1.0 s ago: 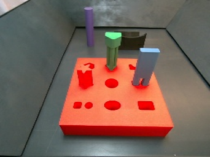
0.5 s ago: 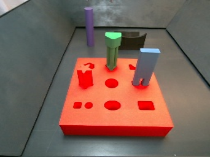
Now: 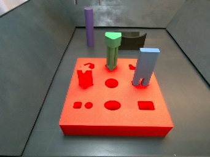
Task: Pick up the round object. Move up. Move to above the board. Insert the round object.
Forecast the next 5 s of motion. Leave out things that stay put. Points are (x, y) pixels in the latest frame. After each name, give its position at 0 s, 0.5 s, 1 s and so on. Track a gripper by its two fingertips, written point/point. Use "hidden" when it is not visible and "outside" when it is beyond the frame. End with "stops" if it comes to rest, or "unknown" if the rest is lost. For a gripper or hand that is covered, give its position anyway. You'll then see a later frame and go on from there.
purple cylinder: (90, 27) (90, 27) (90, 27) (90, 28) (90, 23) (87, 11) (83, 1) (83, 1) (82, 0) (92, 1) (101, 3)
gripper: (100, 6)/(78, 7) (102, 19)/(81, 19) (96, 19)/(87, 19) (96, 20)/(86, 20) (96, 16)/(87, 16) (93, 0)/(83, 0) outside outside outside outside outside

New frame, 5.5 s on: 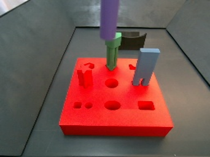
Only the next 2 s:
purple cylinder: (110, 4) (121, 31) (119, 47) (116, 56) (114, 56)
gripper: outside (138, 18)/(117, 16) (130, 39)/(112, 37) (128, 47)/(110, 45) (126, 46)/(109, 44)

